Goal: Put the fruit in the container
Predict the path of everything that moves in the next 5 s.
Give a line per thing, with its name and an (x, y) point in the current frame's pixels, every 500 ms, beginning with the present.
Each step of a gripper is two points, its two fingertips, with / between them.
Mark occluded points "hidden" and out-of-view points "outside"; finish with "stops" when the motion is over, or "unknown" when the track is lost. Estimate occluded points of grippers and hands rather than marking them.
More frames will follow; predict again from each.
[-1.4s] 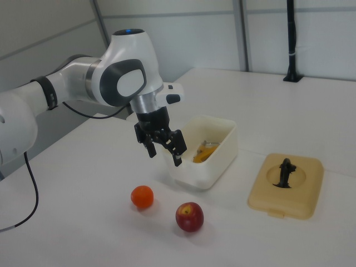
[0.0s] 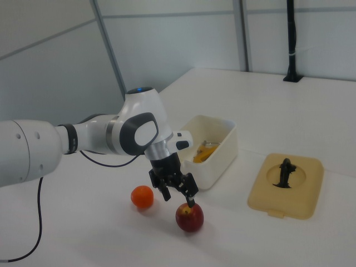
red apple: (190, 217) (190, 204) (191, 191) (192, 177) (193, 154) (195, 148) (196, 157) (197, 164) stops
orange: (142, 197) (142, 197) (142, 197) (142, 197) (142, 197) (142, 197) (142, 197) (142, 197) (142, 198) (142, 199) (147, 186)
gripper: (192, 205)/(169, 200) (197, 212)/(175, 207) (202, 220)/(183, 215) (204, 184)/(186, 176) (203, 154)/(191, 141) (200, 146)/(189, 132) (179, 153)/(163, 143) (151, 174)/(134, 166) (150, 191)/(134, 184) (146, 199)/(131, 193) (147, 197)/(135, 192)

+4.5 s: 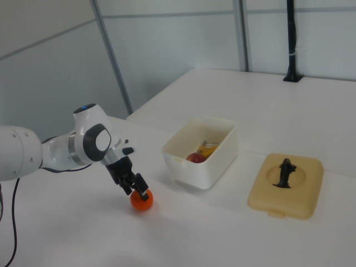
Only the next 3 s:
orange: (142, 199) (147, 185) (165, 160) (180, 144) (180, 151) (181, 157) (181, 162)
gripper: (146, 199)/(131, 193) (149, 195)/(136, 190) (170, 151)/(158, 142) (188, 154)/(178, 140) (192, 152)/(179, 139) (188, 167)/(165, 159) (189, 169)/(162, 162)

